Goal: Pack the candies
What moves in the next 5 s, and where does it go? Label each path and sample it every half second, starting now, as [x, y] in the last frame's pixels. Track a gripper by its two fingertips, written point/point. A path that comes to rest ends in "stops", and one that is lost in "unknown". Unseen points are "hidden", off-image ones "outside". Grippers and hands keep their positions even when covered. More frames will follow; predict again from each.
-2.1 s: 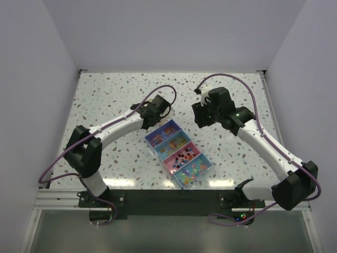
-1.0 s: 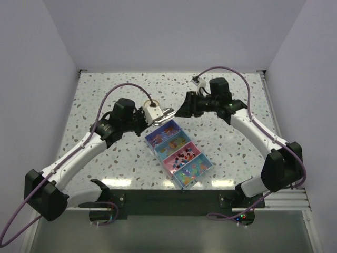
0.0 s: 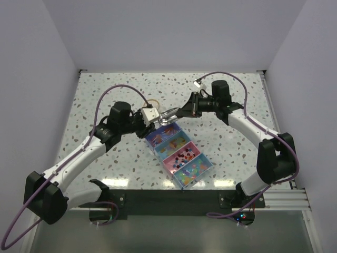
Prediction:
metal scoop: [167, 116] [167, 115] [167, 115] [168, 116] [168, 116] [163, 121] [154, 125] [151, 128] [150, 132] [149, 136] [151, 136]
robot's left gripper: [152, 121]/[156, 129] [146, 116]/[150, 126] [150, 116]/[153, 123] [155, 118]/[157, 122] [156, 120]/[157, 122] [151, 124]/[152, 125] [143, 127]/[144, 128] [141, 133]/[143, 134] [142, 133]/[144, 134] [144, 133]/[146, 134] [148, 134]/[149, 135]
robot's right gripper: [177, 114]/[177, 114] [178, 113]/[178, 113] [178, 113]/[178, 113] [178, 114]/[179, 114] [178, 114]/[179, 114] [179, 115]/[184, 117] [181, 118]/[188, 117] [178, 125]/[182, 124] [177, 125]/[178, 124] stops

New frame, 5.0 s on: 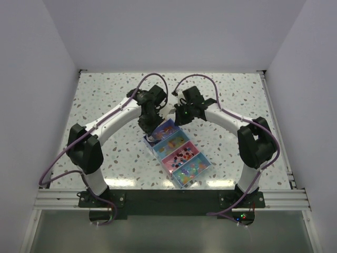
metal scoop: [152, 137] [154, 137] [158, 135] [161, 133] [163, 132] [165, 131] [166, 130] [164, 131] [166, 131] [164, 128] [152, 116]
four-compartment candy tray: [177, 152] [177, 152] [178, 151] [179, 150] [180, 150] [181, 150] stops
robot's left gripper: [148, 134]/[150, 136] [151, 138]/[152, 140] [156, 139]/[157, 140] [158, 138]/[159, 139] [157, 136]/[158, 137] [157, 137]/[158, 138] [159, 136]/[161, 137] [157, 137]/[158, 139] [157, 137]/[159, 138] [155, 135]/[157, 136] [144, 122]/[146, 123]
robot's right gripper: [176, 124]/[176, 124] [175, 124]/[175, 124] [175, 124]/[175, 124] [178, 122]/[178, 122] [179, 122]/[179, 122] [179, 122]/[179, 122] [181, 121]/[181, 121] [181, 121]/[181, 121] [181, 121]/[182, 121] [185, 124]/[192, 122] [187, 118]/[198, 116]

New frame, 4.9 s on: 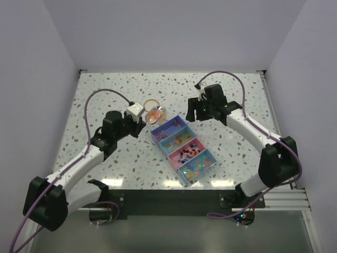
metal scoop: [153, 116] [150, 116] [149, 113] [151, 112] [155, 112] [156, 113] [154, 120] [157, 130] [158, 140] [163, 143] [165, 141]
robot's left gripper: [144, 122]/[145, 124] [142, 121]/[143, 122] [140, 116]/[142, 118] [140, 115]/[142, 116] [141, 115]/[142, 117] [141, 114]/[142, 116] [140, 119]/[142, 121] [147, 131]/[148, 133] [146, 142]/[147, 144] [151, 143]/[152, 145] [154, 132]/[155, 134]
robot's right gripper: [187, 118]/[198, 116] [192, 117]/[204, 114] [194, 118]/[206, 115] [195, 119]/[207, 115] [196, 119]/[208, 115] [195, 119]/[207, 116] [194, 125]/[204, 122] [195, 140]/[203, 138] [192, 134]/[198, 132] [194, 132]/[194, 132] [196, 132]/[196, 132]

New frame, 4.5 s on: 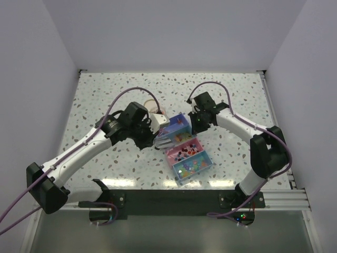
metal scoop: [163, 143] [165, 141] [167, 139] [168, 137] [167, 130] [169, 124] stops
robot's left gripper: [151, 143]/[152, 145] [154, 132]/[155, 134] [160, 135]/[160, 137] [160, 134]/[160, 136] [154, 123]/[155, 125] [158, 124]/[159, 126] [158, 124]/[159, 127] [150, 119]/[154, 128] [152, 121]/[155, 130] [154, 122]/[155, 126] [153, 123]/[154, 125]
robot's right gripper: [193, 132]/[194, 132] [196, 132]/[196, 132] [196, 132]/[196, 132] [195, 132]/[197, 132] [189, 121]/[200, 119] [178, 119]/[185, 121] [178, 119]/[180, 120] [181, 119]/[181, 119] [181, 117]/[181, 117] [181, 117]/[181, 117] [181, 119]/[185, 121]

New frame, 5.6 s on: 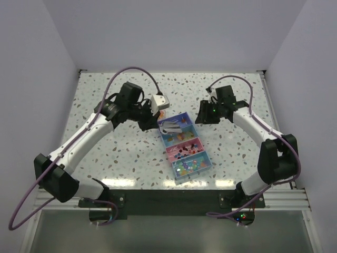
metal scoop: [168, 127] [166, 134] [165, 133] [165, 135] [166, 135] [167, 135] [169, 137] [171, 141] [172, 141] stops
robot's left gripper: [158, 124]/[159, 126] [160, 128]/[161, 130] [161, 127]/[161, 129] [161, 129]/[162, 131] [160, 131]/[161, 133] [164, 134]/[164, 137] [164, 137]/[165, 140] [158, 147]/[159, 149] [162, 149]/[163, 151] stops
robot's right gripper: [196, 122]/[203, 122] [194, 127]/[197, 128] [192, 128]/[193, 128] stops

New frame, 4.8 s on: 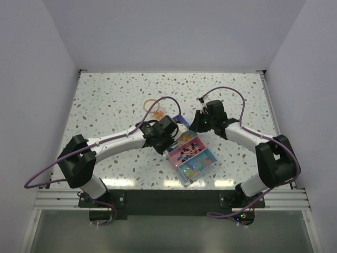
metal scoop: [175, 141] [174, 140] [173, 139] [175, 138] [177, 137] [178, 133] [177, 135] stops
robot's left gripper: [163, 148]/[164, 150] [167, 143]/[168, 144] [166, 140]/[168, 142] [167, 141]/[168, 143] [172, 138]/[173, 140] [179, 131]/[180, 133] [176, 134]/[177, 136] [166, 144]/[167, 146] [167, 145]/[168, 147] stops

